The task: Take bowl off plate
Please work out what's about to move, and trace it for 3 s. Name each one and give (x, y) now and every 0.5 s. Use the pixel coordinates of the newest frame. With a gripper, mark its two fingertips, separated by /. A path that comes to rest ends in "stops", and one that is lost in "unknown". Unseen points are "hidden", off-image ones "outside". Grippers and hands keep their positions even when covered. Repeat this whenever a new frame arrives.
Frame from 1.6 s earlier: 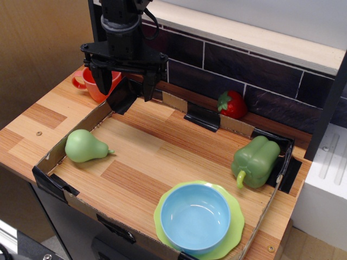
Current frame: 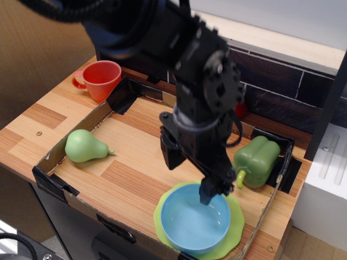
light blue bowl: (195, 218) (204, 221) (208, 204) (202, 160) (184, 128) (198, 136) (198, 136)
black robot gripper: (171, 169)/(205, 204) (180, 187)/(197, 204) (181, 181)/(188, 187) (168, 144)/(175, 148) (152, 120)/(160, 122) (165, 121)/(177, 125) (150, 102)/(184, 111)

